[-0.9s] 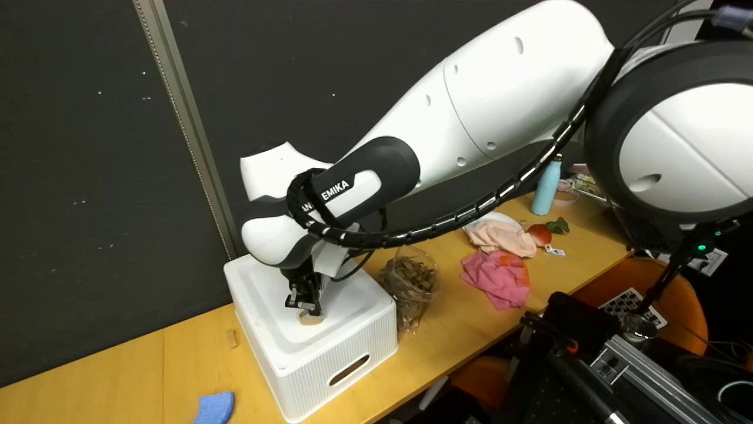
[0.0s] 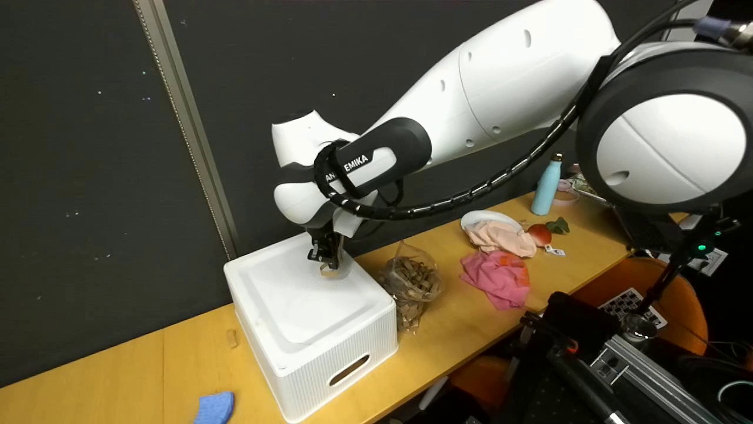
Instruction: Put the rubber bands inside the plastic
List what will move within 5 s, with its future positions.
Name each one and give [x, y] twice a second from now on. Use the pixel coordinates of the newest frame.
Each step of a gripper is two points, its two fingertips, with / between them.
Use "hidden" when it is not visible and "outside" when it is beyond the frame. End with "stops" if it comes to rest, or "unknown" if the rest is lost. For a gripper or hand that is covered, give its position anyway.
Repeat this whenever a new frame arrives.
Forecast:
tan rubber bands: [331, 270] [337, 269] [337, 271] [337, 270] [337, 266] [336, 264] [331, 259] [345, 251] [396, 252] [416, 258] [408, 262]
gripper: [336, 267]/[335, 267] [342, 265]/[341, 266] [342, 258]/[336, 269] [345, 256]/[338, 268] [345, 260]/[340, 268] [342, 262]/[341, 263] [334, 257]/[334, 257] [348, 247]/[347, 248] [403, 249]/[402, 250] [447, 250]/[447, 251] [432, 262]/[431, 263]

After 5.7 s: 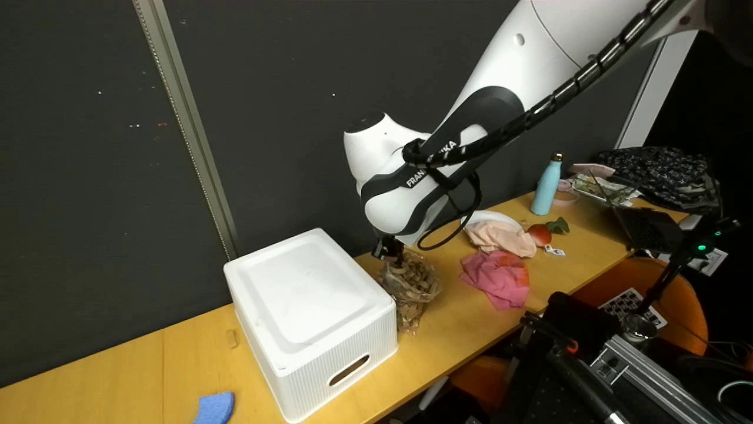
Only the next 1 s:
gripper: [399, 263]/[399, 264] [397, 261]/[391, 269] [401, 243]/[384, 265]

